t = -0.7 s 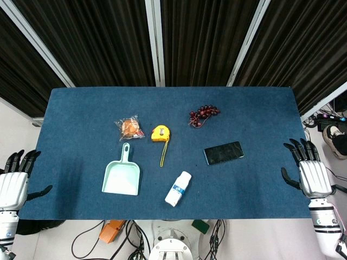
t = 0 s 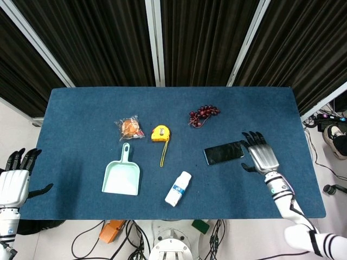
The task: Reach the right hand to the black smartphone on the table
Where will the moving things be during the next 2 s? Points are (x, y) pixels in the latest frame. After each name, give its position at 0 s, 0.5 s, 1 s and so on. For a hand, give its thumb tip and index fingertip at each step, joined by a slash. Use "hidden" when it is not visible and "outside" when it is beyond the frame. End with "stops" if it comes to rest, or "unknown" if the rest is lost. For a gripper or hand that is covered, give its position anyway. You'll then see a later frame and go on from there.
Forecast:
black smartphone: (223, 153) (223, 153) (223, 153) (226, 156) (229, 160)
right robot hand: (242, 164)/(240, 141) (230, 163)/(226, 142) (228, 163)/(223, 142) (230, 163)/(225, 146) (234, 164)/(228, 150)

